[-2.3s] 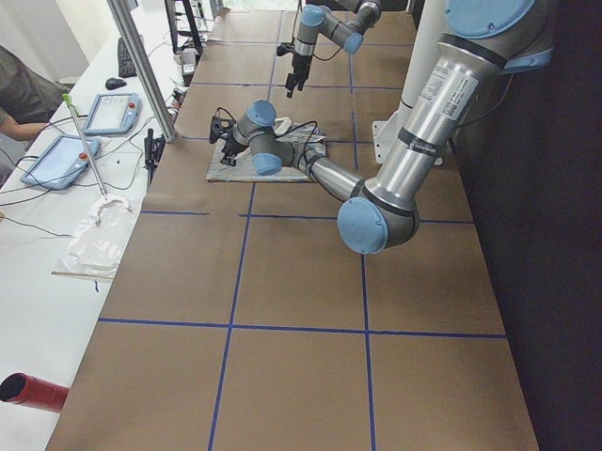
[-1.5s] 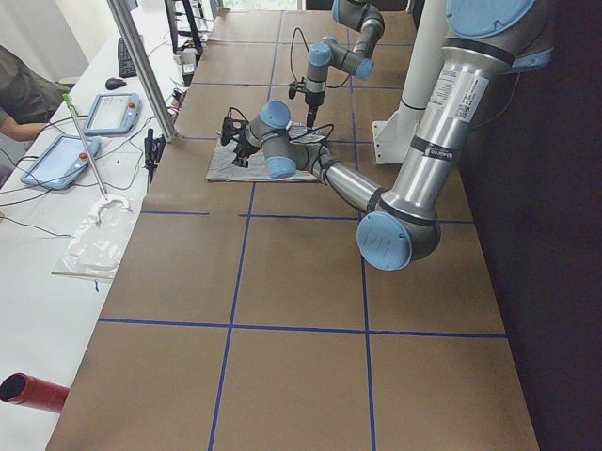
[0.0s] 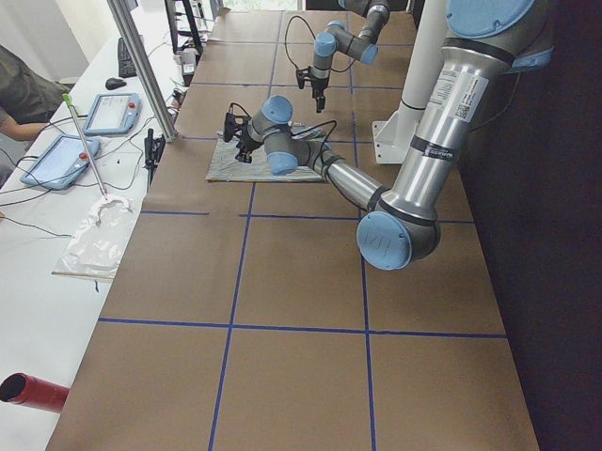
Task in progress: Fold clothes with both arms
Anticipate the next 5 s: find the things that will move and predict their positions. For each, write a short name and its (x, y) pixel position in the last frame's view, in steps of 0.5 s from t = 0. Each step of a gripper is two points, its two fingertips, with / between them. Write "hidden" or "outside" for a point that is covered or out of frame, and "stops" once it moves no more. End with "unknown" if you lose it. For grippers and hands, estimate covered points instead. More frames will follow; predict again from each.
robot's right gripper: (319, 115)/(315, 101) (314, 122)/(311, 108) (319, 132)/(316, 121) (321, 138)/(318, 128) (320, 135)/(320, 133) (317, 127)/(317, 127) (321, 125)/(321, 125) (317, 125)/(316, 117) (302, 127)/(302, 114) (296, 132)/(295, 119) (294, 132)/(293, 119)

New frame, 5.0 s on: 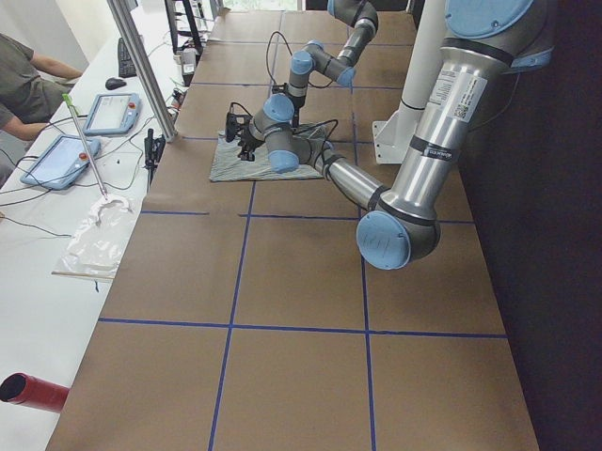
robot's right gripper: (294, 133)/(293, 119) (288, 121)/(286, 108) (276, 118)/(276, 105) (267, 130)/(267, 117) (270, 137)/(271, 123) (269, 135)/(269, 121) (263, 119)/(261, 106) (257, 116)/(257, 104) (273, 116)/(279, 106) (295, 122)/(305, 116) (303, 128)/(315, 123)

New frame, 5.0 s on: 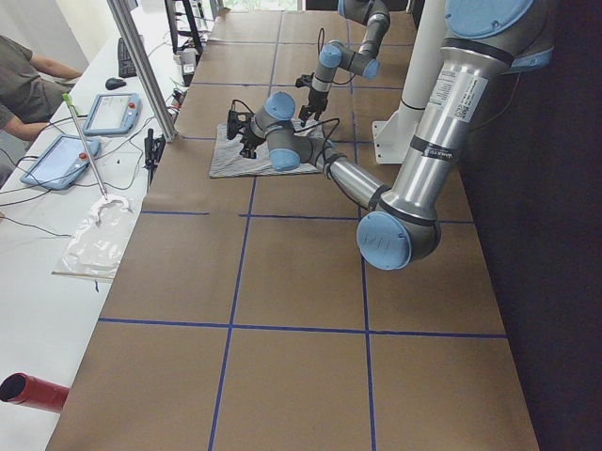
striped shirt: (268, 148) (268, 148) (268, 148) (268, 148) (268, 148) (269, 147) (272, 146) (276, 145) stops
robot's left gripper: (242, 155)/(242, 144) (242, 153)/(243, 142) (242, 153)/(243, 142) (242, 153)/(243, 142) (242, 154)/(243, 143) (244, 153)/(244, 143) (276, 145)/(274, 133) (310, 161)/(306, 149) (327, 170)/(323, 158) (330, 173)/(327, 163) (329, 169)/(329, 166)
robot's right gripper: (303, 128)/(315, 123) (304, 130)/(317, 123) (305, 132)/(315, 127) (306, 132)/(315, 127) (308, 131)/(313, 129) (310, 129)/(311, 128) (317, 125)/(317, 124) stops

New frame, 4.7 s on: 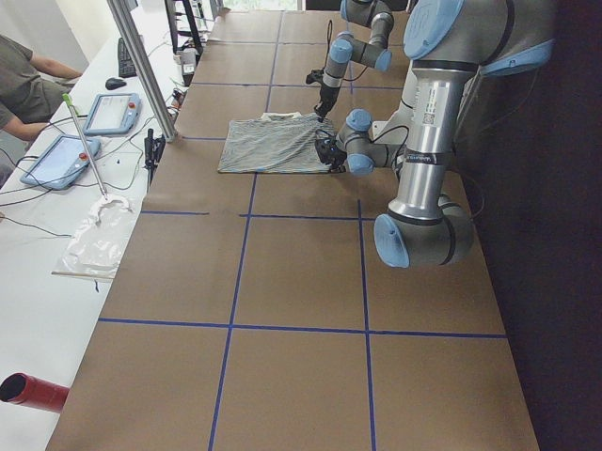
striped shirt: (278, 145) (280, 143) (279, 143) (276, 142) (272, 142) (268, 142) stops
robot's left gripper: (330, 173)/(327, 164) (330, 165)/(330, 164) (337, 143)/(337, 142) (316, 128)/(316, 128) (282, 133)/(282, 133) (254, 152)/(254, 152) (223, 159)/(222, 153) (242, 147)/(241, 140) (262, 141)/(262, 141) (254, 142)/(254, 142) (227, 144)/(227, 144)
robot's right gripper: (321, 123)/(322, 123) (321, 122)/(322, 122) (330, 112)/(331, 112) (309, 102)/(310, 102) (278, 110)/(279, 110) (251, 120)/(253, 119) (227, 115)/(238, 112) (227, 110)/(244, 106) (231, 108)/(246, 104) (233, 107)/(248, 103) (238, 105)/(253, 101)

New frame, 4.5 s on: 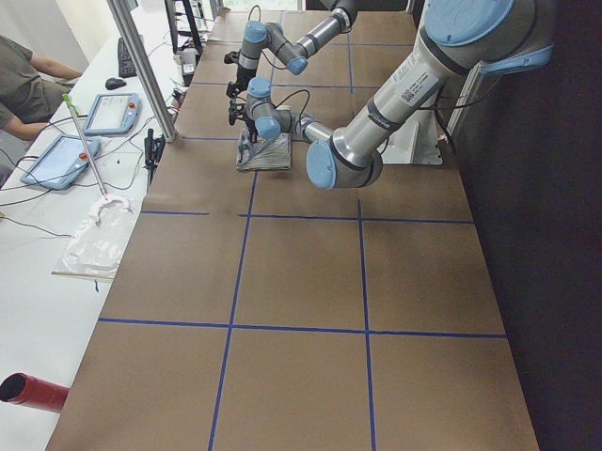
robot's left gripper: (253, 142)/(253, 142) (226, 144)/(226, 144) (229, 143)/(229, 142) (250, 143)/(250, 143) (254, 149)/(254, 148) (248, 155)/(248, 155) (229, 156)/(229, 156) (205, 154)/(206, 154) (205, 156)/(205, 156) (208, 159)/(208, 159) (214, 166)/(214, 166)
robot's right gripper: (233, 106)/(249, 102) (238, 105)/(253, 101) (244, 112)/(258, 107) (244, 113)/(259, 108) (246, 115)/(260, 110) (249, 117)/(263, 112) (250, 119)/(265, 114) (254, 126)/(267, 121) (260, 133)/(263, 131) (252, 137)/(252, 137) (230, 124)/(230, 124)

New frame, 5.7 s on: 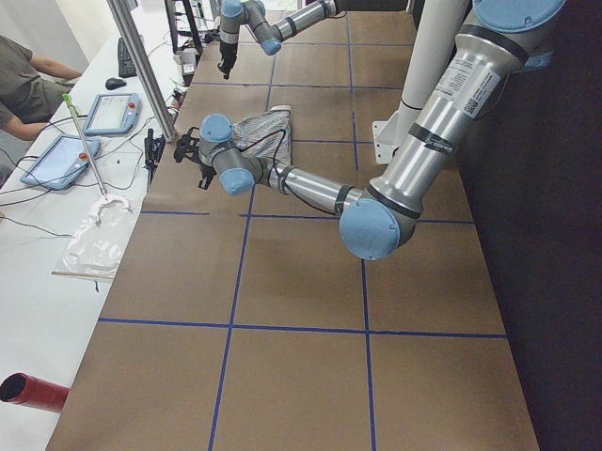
robot's left gripper: (207, 185)/(207, 185) (175, 212)/(176, 212) (195, 262)/(196, 261) (241, 292)/(252, 264) (262, 294)/(274, 262) (263, 296)/(275, 264) (257, 308)/(268, 276) (257, 319)/(267, 286) (256, 321)/(267, 288) (253, 319)/(264, 286) (250, 316)/(262, 284)
robot's right gripper: (228, 80)/(228, 80) (254, 35)/(254, 35) (279, 14)/(279, 13) (284, 13)/(284, 7) (287, 13)/(287, 5) (290, 16)/(290, 8) (290, 18)/(290, 10) (292, 20)/(291, 11) stops

